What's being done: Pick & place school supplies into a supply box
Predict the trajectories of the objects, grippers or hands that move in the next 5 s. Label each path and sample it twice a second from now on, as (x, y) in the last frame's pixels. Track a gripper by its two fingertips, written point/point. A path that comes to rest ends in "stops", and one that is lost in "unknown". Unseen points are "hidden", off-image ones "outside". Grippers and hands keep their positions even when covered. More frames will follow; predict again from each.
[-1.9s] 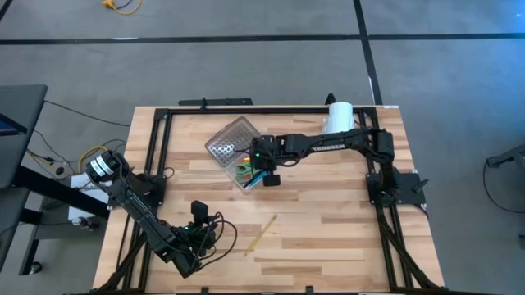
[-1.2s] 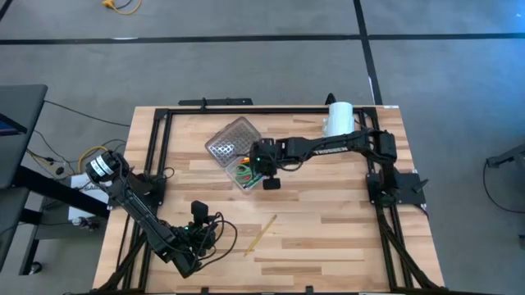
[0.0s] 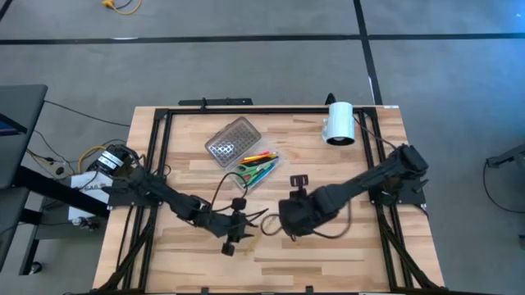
robot's left gripper: (256, 229)/(254, 236) (254, 229)/(252, 236) (252, 228)/(251, 235) (252, 228)/(250, 235) (256, 222)/(255, 229) (264, 232)/(263, 239) (265, 229)/(264, 236) (267, 234)/(266, 240) (258, 231)/(258, 238) (254, 236)/(254, 239) (253, 236)/(253, 236)
robot's right gripper: (291, 202)/(291, 199) (294, 237)/(293, 232) (292, 225)/(291, 220) (305, 188)/(304, 183) (306, 176)/(305, 172) (304, 188)/(303, 184) (304, 189)/(303, 185) (305, 191)/(304, 187) (306, 196)/(305, 191) stops

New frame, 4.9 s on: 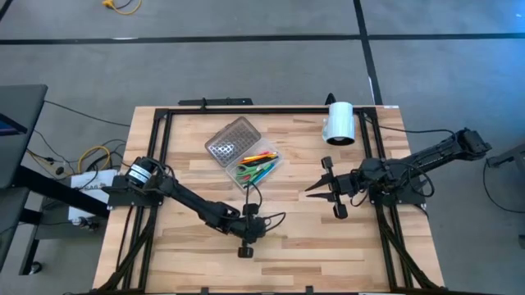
robot's left gripper: (254, 236)/(254, 237) (238, 233)/(238, 235) (236, 233)/(235, 236) (239, 230)/(239, 230) (238, 223)/(238, 223) (239, 221)/(239, 221) (238, 221)/(238, 222) (242, 223)/(241, 228) (247, 222)/(245, 227) (247, 222)/(245, 226) (243, 225)/(241, 229)

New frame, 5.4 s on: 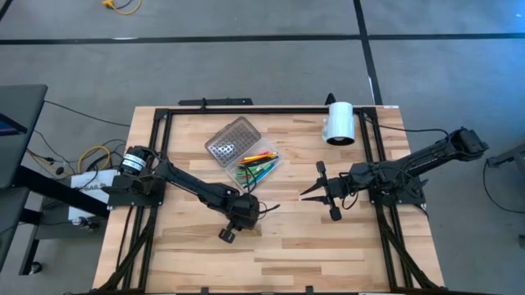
yellow pencil: hidden hidden hidden hidden hidden (255, 153) (255, 157) (254, 162) stops
robot's left gripper: (241, 229)/(241, 229) (244, 223)/(244, 223) (245, 219)/(245, 219) (246, 210)/(246, 210) (254, 170)/(254, 170) (261, 152)/(261, 152) (258, 154)/(258, 155) (257, 151)/(258, 156) (231, 141)/(233, 146) (230, 132)/(232, 137) (228, 138)/(230, 143)
robot's right gripper: (301, 199)/(300, 196) (301, 199)/(300, 196) (301, 199)/(300, 196) (301, 199)/(300, 196) (301, 199)/(300, 195) (301, 200)/(300, 196) (301, 200)/(300, 196) (300, 200)/(299, 196) (279, 199)/(279, 195) (249, 160)/(250, 157) (245, 159)/(246, 157)

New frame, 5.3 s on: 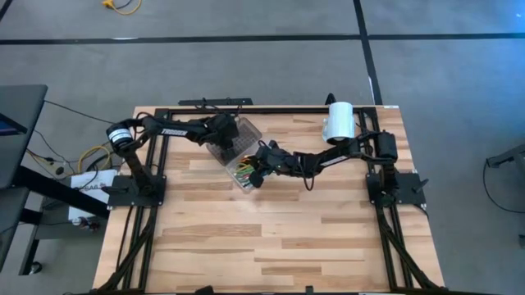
clear plastic supply box: (244, 154) (248, 169) (252, 183) (251, 196) (246, 197) (247, 197) stops
yellow pencil: (253, 165) (262, 180) (269, 195) (266, 207) (263, 207) (264, 204) (264, 203) (264, 203) (264, 203) (265, 203) (269, 203)
blue pen: (259, 176) (269, 188) (277, 200) (276, 213) (273, 214) (274, 213) (274, 213) (274, 213) (274, 213) (275, 213) (279, 210)
green-handled scissors: (251, 170) (260, 184) (266, 197) (265, 210) (262, 212) (262, 211) (262, 211) (262, 211) (262, 211) (264, 211) (268, 210)
robot's left gripper: (228, 140)/(230, 145) (229, 158)/(230, 162) (232, 173)/(233, 177) (232, 182)/(233, 188) (231, 181)/(232, 186) (212, 173)/(211, 179) (208, 171)/(207, 177) (214, 174)/(213, 179) (213, 178)/(212, 183) (216, 182)/(215, 187) (218, 190)/(217, 196)
robot's right gripper: (246, 160)/(248, 158) (251, 162)/(252, 160) (264, 163)/(266, 161) (271, 174)/(273, 171) (272, 182)/(274, 179) (275, 197)/(275, 193) (282, 208)/(283, 205) (287, 209)/(288, 206) (286, 207)/(287, 204) (283, 208)/(283, 205) (288, 202)/(289, 198)

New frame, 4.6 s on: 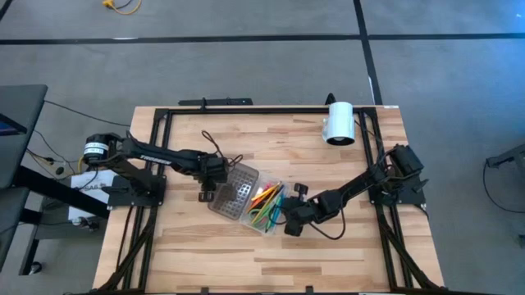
clear plastic supply box: (249, 199) (250, 199) (252, 199) (253, 199) (255, 197) (257, 196) (260, 196) (262, 195) (264, 196) stops
robot's left gripper: (216, 184)/(215, 189) (219, 192)/(218, 198) (220, 192)/(219, 197) (222, 191)/(221, 197) (226, 188)/(225, 194) (235, 190)/(233, 196) (241, 194)/(239, 201) (244, 198)/(242, 204) (250, 198)/(248, 204) (250, 198)/(248, 204) (248, 165)/(249, 172)
robot's right gripper: (283, 207)/(284, 204) (289, 201)/(290, 198) (289, 201)/(290, 198) (289, 202)/(290, 198) (289, 202)/(290, 198) (288, 201)/(289, 198) (288, 199)/(289, 196) (287, 190)/(288, 187) (287, 189)/(288, 186) (300, 187)/(301, 184) (300, 193)/(302, 190)

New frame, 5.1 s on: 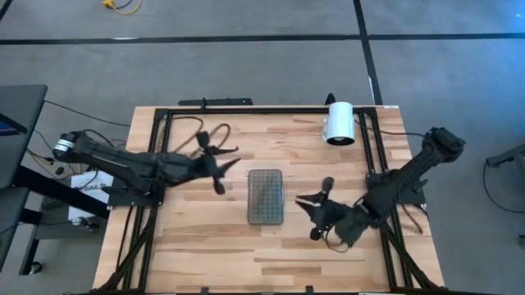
robot's left gripper: (240, 152)/(242, 159) (229, 154)/(230, 162) (207, 131)/(209, 139) (208, 134)/(210, 141) (202, 142)/(204, 148) (202, 149)/(204, 154) (203, 158)/(204, 165) (204, 166)/(205, 172) stops
robot's right gripper: (296, 199)/(297, 195) (279, 190)/(279, 186) (285, 151)/(285, 146) (295, 143)/(295, 139) (317, 150)/(317, 146) (319, 163)/(318, 160) (317, 169)/(316, 165) (323, 171)/(322, 167) (332, 176)/(331, 172) stops

